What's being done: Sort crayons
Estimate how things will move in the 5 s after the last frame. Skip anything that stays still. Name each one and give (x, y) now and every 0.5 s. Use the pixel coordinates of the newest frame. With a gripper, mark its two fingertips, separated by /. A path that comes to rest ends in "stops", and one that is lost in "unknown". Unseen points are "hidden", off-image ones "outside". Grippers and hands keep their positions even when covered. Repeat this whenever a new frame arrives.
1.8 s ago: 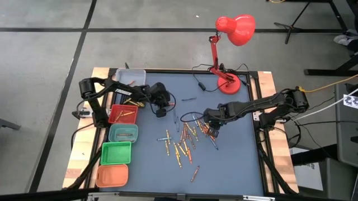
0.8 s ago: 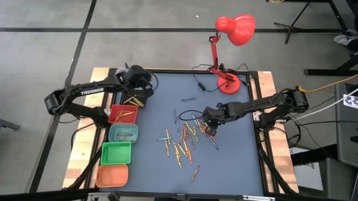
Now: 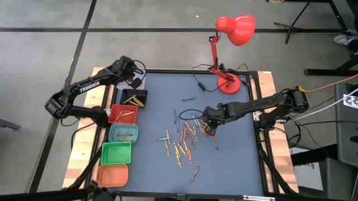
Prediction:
yellow crayon: (201, 127) hidden hidden hidden hidden hidden (172, 119) (165, 118) (165, 118) (164, 116) hidden
robot's left gripper: (132, 73)/(132, 73) (131, 72)/(133, 74) (132, 73)/(134, 75) (139, 77)/(141, 79) (149, 84)/(150, 86) (159, 93)/(159, 96) (167, 109)/(167, 112) (172, 117)/(171, 121) (173, 117)/(173, 120) (172, 115)/(172, 116) (163, 112)/(163, 112)
robot's right gripper: (209, 123)/(211, 120) (207, 128)/(209, 124) (208, 128)/(210, 124) (209, 126)/(210, 125) (209, 125)/(209, 124) (193, 120)/(193, 119) (169, 121)/(169, 120) (165, 119)/(165, 118) (164, 118)/(164, 118) (166, 118)/(166, 117) (174, 118)/(174, 115)

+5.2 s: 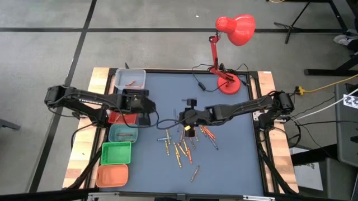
robot's left gripper: (153, 106)/(153, 106) (134, 96)/(135, 96) (137, 94)/(138, 97) (156, 102)/(157, 106) (161, 121)/(161, 125) (160, 133)/(159, 137) (159, 134)/(159, 137) (162, 137)/(162, 140) (161, 139)/(161, 142) (161, 136)/(161, 140) (161, 137)/(161, 139)
robot's right gripper: (180, 120)/(180, 115) (184, 123)/(184, 118) (184, 123)/(184, 118) (186, 123)/(186, 118) (187, 123)/(188, 118) (187, 128)/(188, 123) stops

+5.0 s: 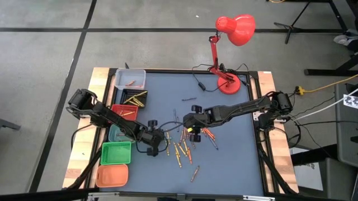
robot's left gripper: (161, 137)/(161, 139) (161, 138)/(161, 138) (146, 146)/(146, 146) (116, 153)/(116, 153) (114, 152)/(115, 152) (117, 149)/(118, 152) (118, 148)/(120, 151) (118, 148)/(120, 151) (126, 152)/(127, 155) (141, 151)/(141, 155) (147, 143)/(147, 147)
robot's right gripper: (187, 128)/(188, 123) (192, 127)/(192, 123) (192, 127)/(192, 123) (193, 127)/(193, 123) (196, 133)/(196, 128) (196, 129)/(196, 124) (201, 118)/(202, 114) (207, 119)/(208, 114) (207, 118)/(207, 116) (206, 117)/(206, 117) (191, 114)/(192, 114)

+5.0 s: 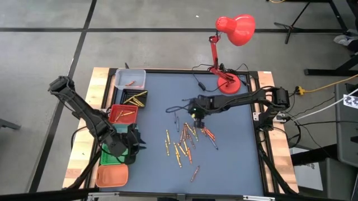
dark blue crayon: hidden (171, 114) (169, 113) (168, 112) (167, 112) (167, 113) (167, 114) hidden (119, 172) (113, 176) (114, 175)
robot's left gripper: (147, 144)/(147, 148) (153, 127)/(154, 130) (162, 116)/(163, 119) (165, 111)/(166, 114) (166, 108)/(167, 111) (167, 110)/(167, 110) (167, 116)/(167, 117) (141, 152)/(141, 153) (122, 168)/(122, 169) (116, 170)/(116, 171) (118, 169)/(118, 170)
robot's right gripper: (194, 114)/(194, 114) (171, 115)/(171, 115) (169, 114)/(168, 114) (167, 113)/(167, 112) (166, 112)/(166, 112) (167, 112)/(167, 112) (173, 119)/(172, 114) (184, 124)/(184, 119) stops

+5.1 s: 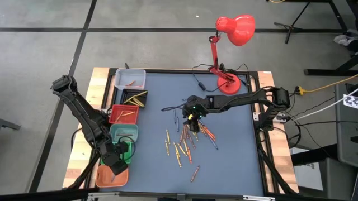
robot's left gripper: (118, 169)/(118, 170) (116, 167)/(118, 169) (145, 146)/(146, 149) (164, 131)/(164, 135) (171, 131)/(170, 135) (170, 131)/(168, 135) (166, 132)/(165, 135) (165, 133)/(165, 134) (167, 129)/(167, 129) (159, 111)/(159, 111) (136, 99)/(136, 99)
robot's right gripper: (184, 124)/(184, 119) (184, 124)/(184, 119) (186, 124)/(186, 119) (188, 124)/(188, 119) (196, 123)/(196, 118) (197, 123)/(197, 118) (197, 123)/(197, 118) (201, 124)/(201, 119) (208, 136)/(208, 131) (210, 133)/(211, 127) (210, 131)/(211, 125)

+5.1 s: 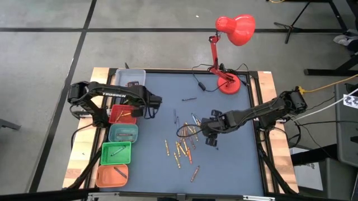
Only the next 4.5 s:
blue crayon: (214, 143) (214, 143) (214, 143) (214, 143) (212, 145) (210, 146) (208, 148) stops
robot's right gripper: (206, 132)/(208, 127) (202, 132)/(204, 126) (208, 130)/(210, 124) (209, 131)/(211, 126) (207, 132)/(209, 127) (210, 132)/(212, 127) (206, 133)/(208, 128) (208, 139)/(210, 135) (210, 139)/(212, 134) (210, 136)/(211, 135)

